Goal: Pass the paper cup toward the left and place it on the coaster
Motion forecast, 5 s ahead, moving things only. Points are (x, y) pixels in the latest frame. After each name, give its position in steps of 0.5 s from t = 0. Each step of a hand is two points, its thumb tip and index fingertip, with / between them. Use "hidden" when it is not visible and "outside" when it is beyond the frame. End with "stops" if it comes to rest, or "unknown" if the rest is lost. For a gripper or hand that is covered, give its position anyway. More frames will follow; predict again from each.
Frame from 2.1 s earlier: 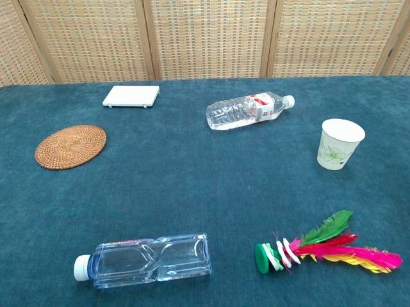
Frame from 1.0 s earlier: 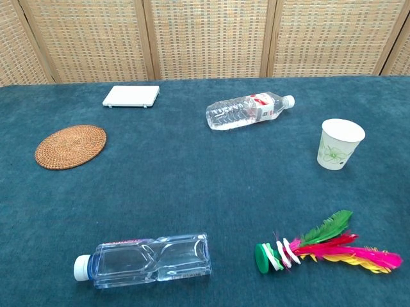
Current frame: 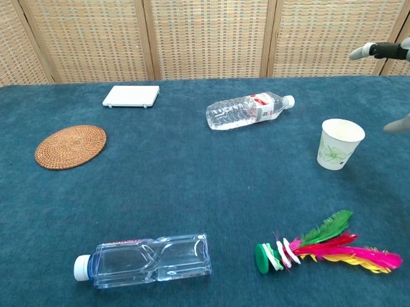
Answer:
white paper cup with green flower print: (340, 143) (340, 143) (340, 143) (340, 145) (313, 138) (268, 126) (209, 138) (188, 147) (184, 150) stops
right robot hand: (385, 129)/(351, 58) (364, 145)/(333, 90) (354, 158)/(325, 113) (349, 157)/(329, 123) (320, 150)/(304, 120) (276, 138)/(257, 106) (217, 150)/(199, 119) (201, 161)/(178, 127) (227, 158)/(195, 110) (305, 149)/(271, 81) (368, 156)/(336, 75)

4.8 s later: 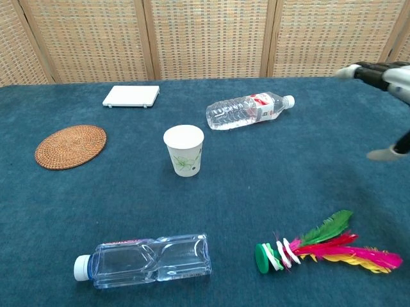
white paper cup with green flower print: (184, 150) (184, 150) (184, 150) (184, 150) (184, 150) (184, 150) (184, 150) (180, 150) (160, 132) (90, 109) (56, 118)
left robot hand: outside (0, 131)/(29, 53) (38, 123)/(86, 48) (100, 125)/(150, 69) (140, 145)/(189, 99) (159, 158)/(207, 115) (168, 161)/(199, 132) (168, 152)/(188, 130) (147, 134)/(168, 113) (78, 112)/(96, 89) (44, 120)/(61, 100)

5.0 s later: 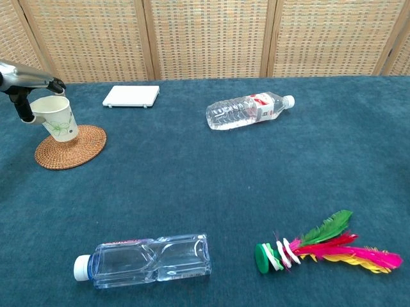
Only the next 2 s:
white paper cup with green flower print: (56, 118) (60, 124) stops
left robot hand: (44, 120)/(61, 100) (43, 135)/(73, 100) (42, 129)/(73, 85) (24, 108)/(46, 43) outside

